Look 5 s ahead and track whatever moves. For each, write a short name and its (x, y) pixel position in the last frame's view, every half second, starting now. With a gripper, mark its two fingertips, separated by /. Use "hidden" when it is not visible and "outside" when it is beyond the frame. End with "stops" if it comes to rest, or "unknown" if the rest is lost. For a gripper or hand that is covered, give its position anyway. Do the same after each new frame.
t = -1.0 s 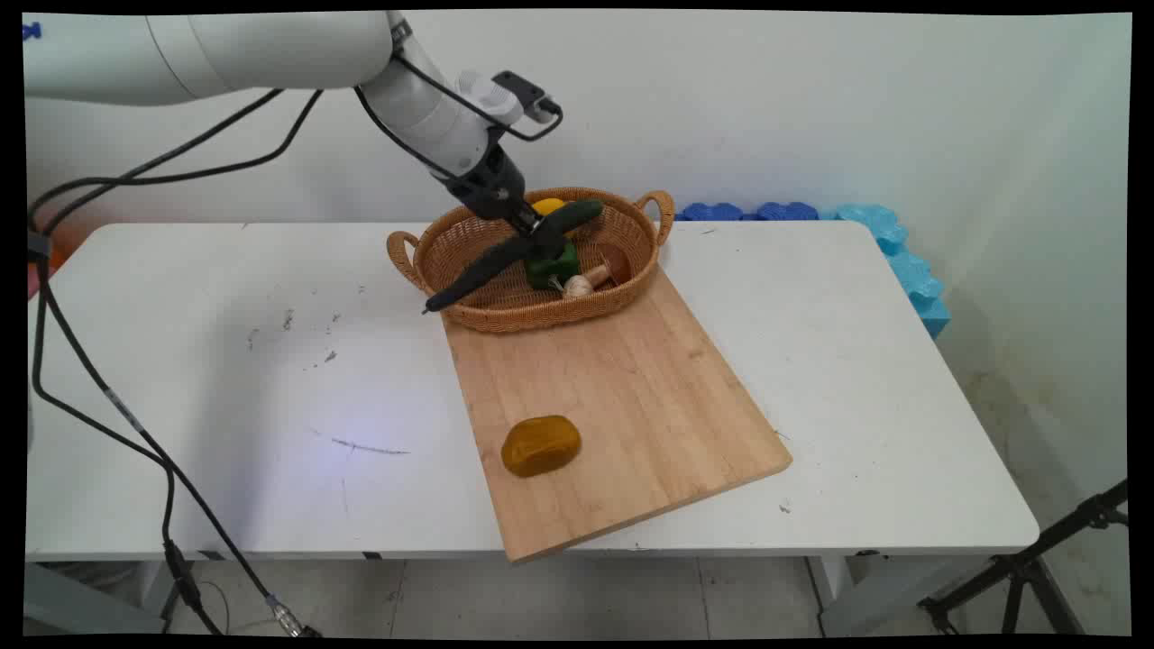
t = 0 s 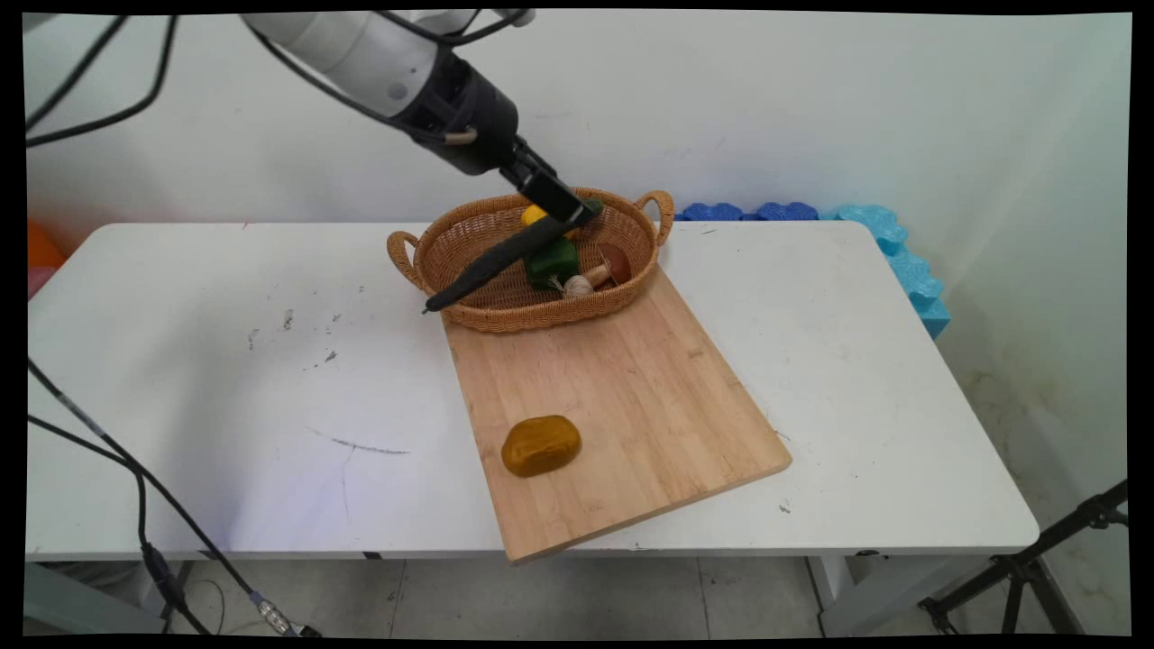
yellow-brown potato: (541, 445) (541, 445) (541, 445) (541, 445) (541, 445) (543, 435) (551, 417) (543, 349) (498, 240) (455, 191) (437, 190)
black robot gripper: (591, 220)/(570, 200) (568, 312)/(545, 269) (545, 404)/(519, 339) (540, 457)/(522, 393) (546, 474)/(530, 413) (551, 459)/(539, 421) (561, 439)/(547, 404) (554, 372)/(541, 339) (511, 261)/(500, 234) (470, 207)/(461, 185) (453, 204)/(445, 184)

